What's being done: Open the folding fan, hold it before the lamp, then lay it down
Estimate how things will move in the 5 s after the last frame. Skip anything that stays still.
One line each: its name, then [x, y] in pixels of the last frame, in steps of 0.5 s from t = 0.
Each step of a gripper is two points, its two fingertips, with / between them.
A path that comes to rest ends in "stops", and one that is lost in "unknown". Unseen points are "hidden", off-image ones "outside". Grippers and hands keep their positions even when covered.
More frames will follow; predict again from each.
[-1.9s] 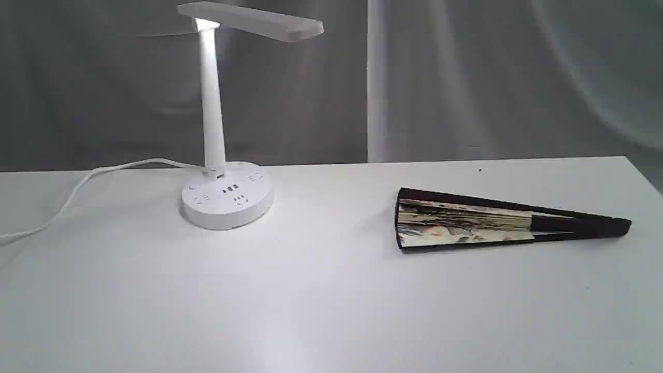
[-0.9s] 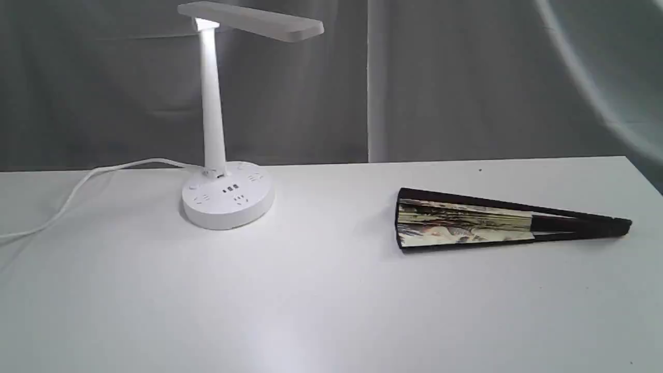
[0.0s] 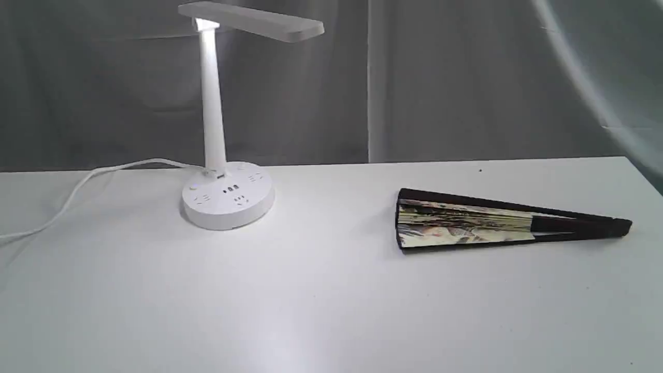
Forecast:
painted folding fan: [495, 221] [495, 221] [495, 221] [495, 221] [495, 221] [495, 221] [495, 221] [495, 221] [495, 221] [496, 223] [502, 239]
robot's left gripper: outside outside [5, 296]/[5, 296] [1, 237]/[1, 237] [52, 263]/[52, 263] [140, 302]/[141, 302] [164, 290]/[164, 290] [166, 289]/[166, 289] [166, 293]/[166, 293] stops
robot's right gripper: outside outside [634, 204]/outside [593, 205]/[635, 214] [563, 188]/[603, 192] [530, 212]/[561, 209] [485, 210]/[507, 197] [456, 217]/[482, 201] [451, 229]/[481, 212] [452, 233]/[482, 215] [455, 230]/[494, 228]

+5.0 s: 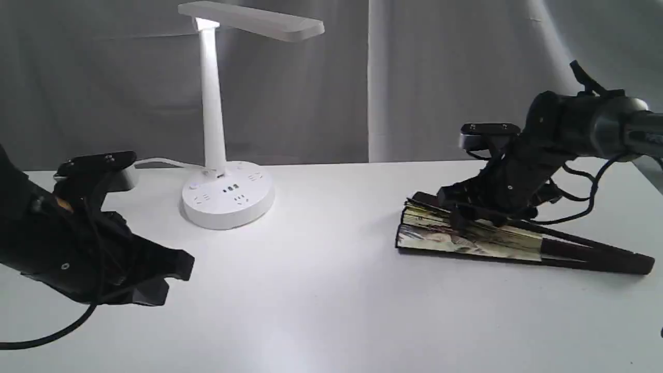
painted folding fan: [502, 239] [485, 265] [484, 274] [484, 278] [484, 278] [483, 278] [482, 277] [480, 277] [467, 277] [450, 274] [447, 259]
robot's right gripper: [455, 230]/[494, 228] [437, 230]/[473, 250] [443, 232]/[482, 250] [443, 218]/[484, 234] [471, 212]/[513, 226] [471, 225]/[506, 242] [494, 253]/[529, 271] [478, 255]/[510, 275] [460, 254]/[485, 277] [465, 269]/[471, 275] [462, 245]/[466, 249]

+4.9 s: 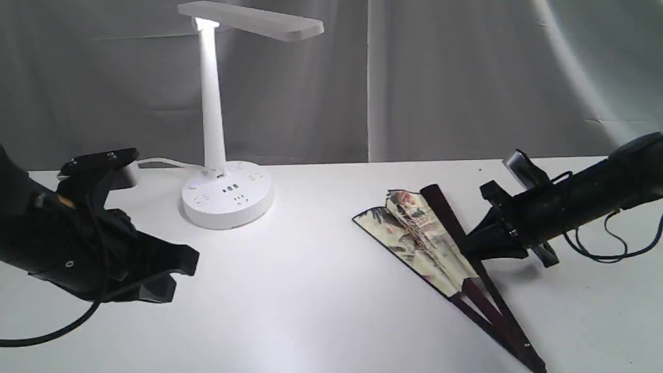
painted folding fan: [445, 265] [451, 232] [443, 242] [432, 257] stops
robot's left gripper: [173, 292]/[173, 292] [173, 293]/[173, 293] [176, 277]/[177, 277] [196, 226]/[196, 226] [253, 214]/[253, 214] [253, 259]/[253, 259] [290, 250]/[290, 251] [281, 271]/[281, 271] [287, 314]/[287, 315] [333, 302]/[333, 302] [349, 266]/[349, 266]
robot's right gripper: [460, 255]/[464, 259] [464, 212]/[467, 214] [454, 223]/[457, 227] [450, 256]/[453, 259] stops

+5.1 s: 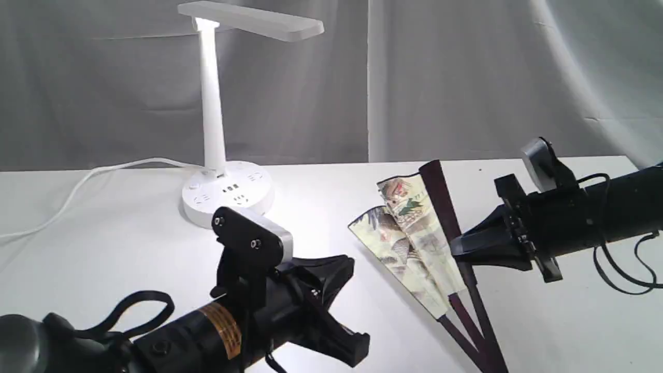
painted folding fan: [430, 259] [430, 259] [424, 254] [418, 249] [413, 249] [409, 250] [394, 255] [394, 256] [400, 261] [428, 265] [418, 270]
robot's left gripper: [352, 269]/[353, 269] [335, 276]/[363, 262] [344, 293]/[359, 251] [364, 261]/[363, 220] [370, 244]/[370, 208] [366, 245]/[365, 222] [363, 242]/[362, 220] [363, 230]/[363, 228] [368, 234]/[368, 233] [377, 242]/[377, 241] [378, 254]/[378, 253]
robot's right gripper: [449, 253]/[452, 256] [449, 253]/[452, 256] [447, 244]/[449, 247] [437, 242]/[439, 246] [428, 244]/[430, 247] [428, 244]/[430, 247] [411, 250]/[414, 254] [411, 250]/[414, 253] [404, 233]/[416, 253] [408, 203]/[422, 227] [390, 212]/[406, 235]

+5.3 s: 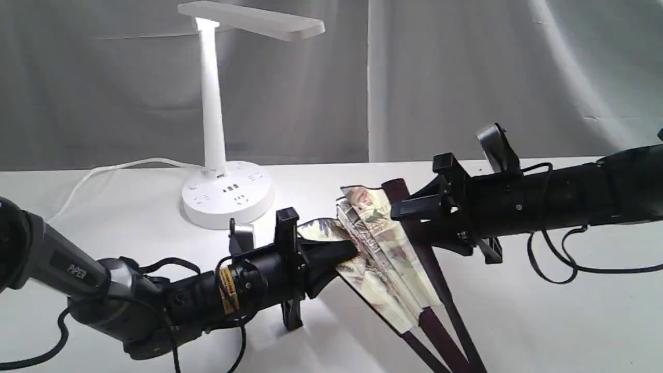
painted folding fan: [395, 275] [399, 278] [402, 282] [398, 277] [394, 272] [392, 259] [393, 240] [399, 230] [403, 220] [406, 213] [411, 213]
robot's left gripper: [357, 255]/[357, 254] [360, 255]/[360, 254] [365, 262]/[365, 261] [366, 247]/[366, 246] [364, 251]/[364, 250] [345, 230]/[345, 230] [336, 213]/[336, 212] [331, 206]/[331, 205] [325, 198]/[325, 197] [318, 182]/[318, 181] [303, 216]/[303, 215]
robot's right gripper: [389, 212]/[405, 235] [393, 208]/[409, 230] [390, 203]/[405, 226] [378, 226]/[390, 252] [380, 232]/[382, 238] [397, 205]/[398, 208] [434, 191]/[434, 195] [448, 188]/[448, 192] [476, 183]/[476, 186] [492, 177]/[492, 181] [501, 178]/[501, 182]

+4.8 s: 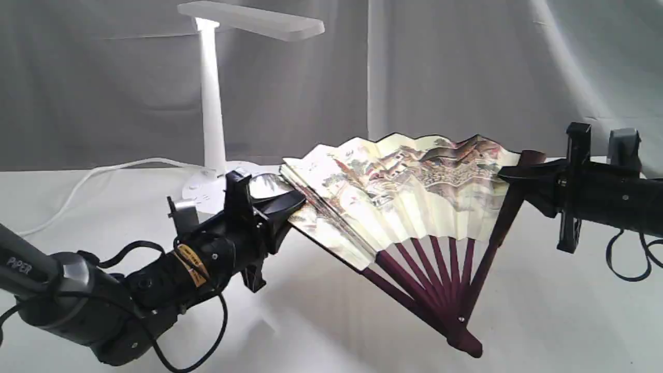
painted folding fan: [405, 218] [421, 207] [428, 194] [424, 187] [412, 185] [410, 177] [409, 159] [386, 157] [349, 163] [315, 157] [286, 145]
robot's left gripper: [303, 199]/[303, 199] [302, 200]/[302, 200] [270, 206]/[270, 205] [269, 209]/[269, 208] [258, 221]/[257, 220] [253, 220]/[253, 219] [241, 203]/[241, 201] [212, 214]/[212, 213] [149, 243]/[149, 241] [115, 246]/[114, 245] [72, 221]/[71, 220]
robot's right gripper: [498, 177]/[498, 180] [534, 174]/[534, 178] [572, 170]/[571, 174] [601, 170]/[601, 173] [617, 171]/[616, 175] [617, 172]/[616, 176] [628, 142]/[627, 146] [622, 115]/[621, 119] [561, 110]/[560, 115] [524, 98]/[524, 102] [507, 91]/[506, 96]

